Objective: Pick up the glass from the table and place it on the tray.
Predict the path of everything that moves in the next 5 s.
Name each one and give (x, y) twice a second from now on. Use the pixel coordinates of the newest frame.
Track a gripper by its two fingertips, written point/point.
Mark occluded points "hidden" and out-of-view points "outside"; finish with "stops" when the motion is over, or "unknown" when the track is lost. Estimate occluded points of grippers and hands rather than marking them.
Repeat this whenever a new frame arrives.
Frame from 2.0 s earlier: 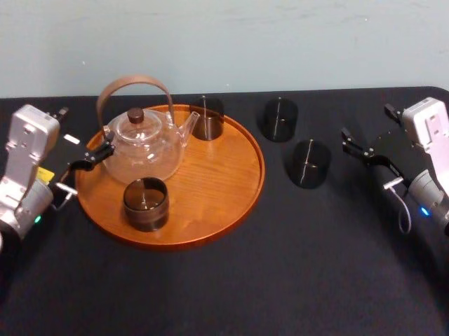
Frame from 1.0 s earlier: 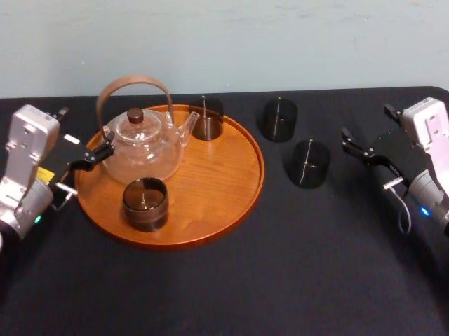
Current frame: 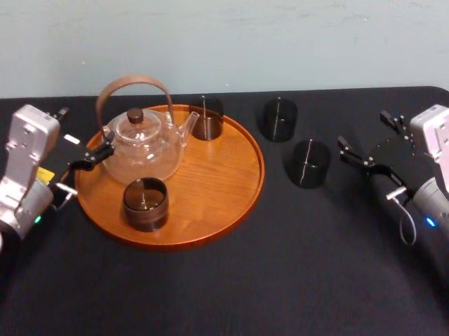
smoky glass cup: (310, 164) (310, 164) (310, 164) (310, 164) (310, 164) (310, 164) (310, 164) (309, 162) (295, 152) (254, 152) (231, 156)
robot's right gripper: (343, 141)/(382, 119) (323, 162)/(360, 138) (310, 179)/(345, 155) (311, 185)/(345, 162) (302, 181)/(335, 160) (296, 172)/(329, 152) (293, 171)/(325, 150) (293, 170)/(323, 151) (277, 161)/(308, 139) (238, 163)/(266, 137) (216, 167)/(244, 140)

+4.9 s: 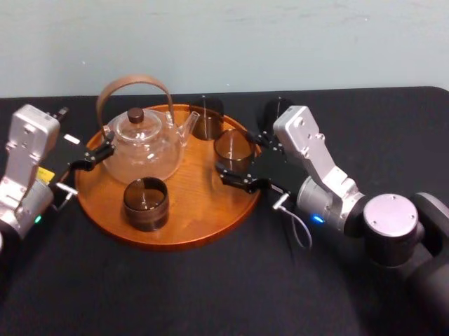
smoky glass cup: (234, 154) (215, 164) (203, 175) (193, 184) (187, 190) (189, 193) (194, 195) (194, 193) (195, 195) (195, 194) (199, 190)
robot's right gripper: (220, 165)/(248, 139) (201, 175)/(228, 147) (188, 187)/(214, 158) (179, 199)/(204, 170) (172, 205)/(197, 175) (176, 209)/(200, 178) (181, 210)/(206, 180) (180, 209)/(206, 179) (180, 213)/(207, 181) (185, 214)/(211, 182) (198, 209)/(225, 177)

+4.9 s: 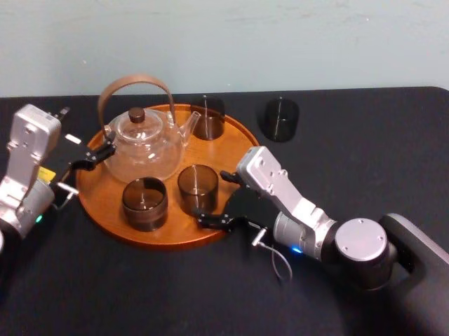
robot's right gripper: (196, 210)/(222, 178) (209, 209)/(236, 178) (235, 208)/(264, 178) (287, 178)/(320, 155) (300, 154)/(334, 136) (294, 147)/(328, 128) (286, 144)/(318, 125) (281, 138)/(313, 119) (277, 129)/(309, 111) (269, 124)/(301, 106) (267, 124)/(298, 106)

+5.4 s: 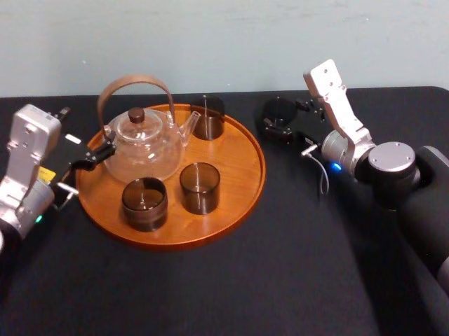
robot's right gripper: (267, 123)/(297, 106) (270, 122)/(295, 107) (271, 121)/(293, 108) (267, 124)/(298, 106) (266, 123)/(297, 105) (262, 118)/(293, 101) (257, 118)/(287, 100) (258, 117)/(286, 100) (258, 117)/(286, 100) (261, 118)/(289, 103) (262, 121)/(290, 104)

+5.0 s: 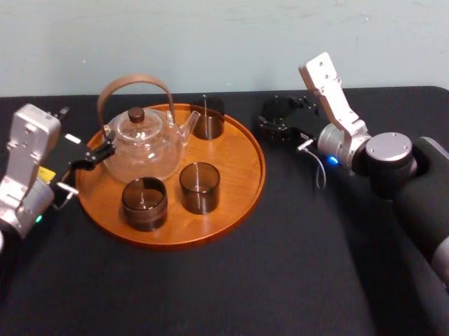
smoky glass cup: (277, 117) (277, 118) (275, 120) (261, 123) (248, 125) (241, 131) (239, 136) (238, 141) (237, 145) (236, 148) (236, 150)
robot's right gripper: (262, 121)/(290, 104) (261, 123)/(290, 105) (260, 123)/(289, 104) (247, 125)/(276, 103) (232, 131)/(260, 109) (224, 136)/(251, 114) (224, 140)/(251, 118) (224, 146)/(251, 124) (222, 149)/(249, 128) (221, 153)/(247, 131) (220, 154)/(247, 132)

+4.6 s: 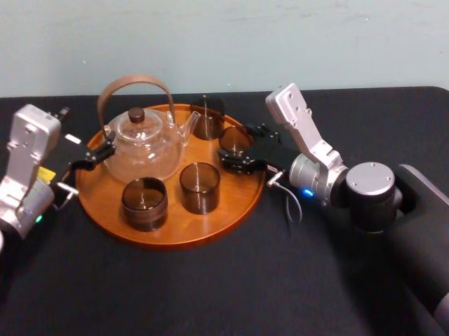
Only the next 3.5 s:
robot's right gripper: (221, 153)/(247, 132) (220, 154)/(247, 132) (220, 154)/(249, 131) (225, 158)/(254, 135) (237, 164)/(265, 140) (250, 169)/(279, 145) (299, 152)/(333, 131) (329, 135)/(366, 118)

